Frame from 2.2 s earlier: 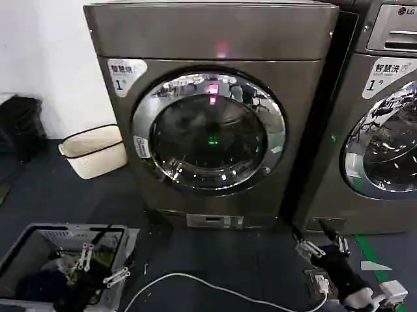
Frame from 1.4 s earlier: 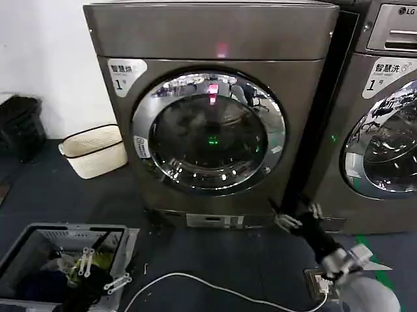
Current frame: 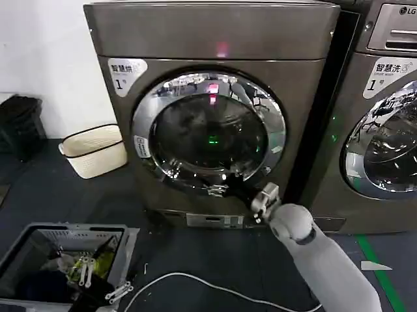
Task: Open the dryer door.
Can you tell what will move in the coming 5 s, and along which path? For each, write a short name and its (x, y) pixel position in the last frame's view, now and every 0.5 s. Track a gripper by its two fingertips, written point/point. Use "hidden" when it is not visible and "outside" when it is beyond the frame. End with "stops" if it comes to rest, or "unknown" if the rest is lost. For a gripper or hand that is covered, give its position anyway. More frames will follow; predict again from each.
round chrome and glass dryer door: (208, 132) (208, 132) (208, 132) (208, 132) (208, 132) (208, 133) (206, 135) (202, 140) (199, 154) (211, 169) (222, 181)
left gripper: (113, 236)/(140, 259) (113, 236)/(140, 259) (112, 236)/(139, 259) (111, 236)/(138, 258) (109, 235)/(137, 258) (109, 235)/(136, 257) (106, 234)/(135, 256) (92, 233)/(127, 246) (46, 209)/(83, 222) (53, 191)/(86, 207) (88, 177)/(115, 197)
right gripper: (195, 176)/(220, 162) (182, 174)/(206, 158) (168, 171)/(192, 154) (156, 168)/(179, 152) (146, 165)/(169, 150) (136, 166)/(158, 147) (128, 173)/(147, 147) (126, 194)/(141, 162) (131, 228)/(143, 186) (164, 257)/(165, 208) (218, 266)/(218, 216)

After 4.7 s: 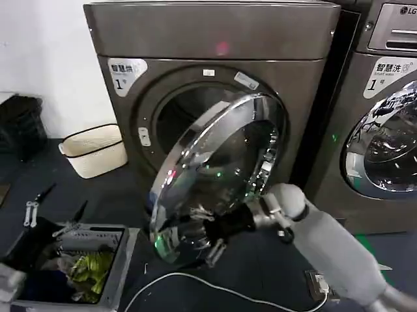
round chrome and glass dryer door: (216, 175) (226, 185) (249, 191) (288, 192) (328, 193) (355, 186) (359, 172) stops
left gripper: (55, 184)/(87, 201) (110, 172)/(134, 194) (164, 167)/(183, 192) (217, 170)/(233, 197) (269, 174)/(283, 202) (312, 173)/(324, 203) (330, 170)/(342, 202) (324, 184)/(329, 217) (277, 212)/(271, 237) (190, 221)/(181, 233) (125, 233)/(118, 245)
right gripper: (178, 268)/(174, 217) (244, 264)/(247, 215) (284, 262)/(291, 214) outside outside outside outside outside outside outside outside

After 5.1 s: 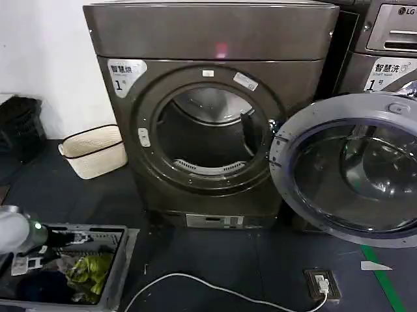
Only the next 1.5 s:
left gripper: (113, 236)/(106, 248) (108, 236)/(102, 248) (104, 240)/(98, 253) (100, 244)/(93, 257)

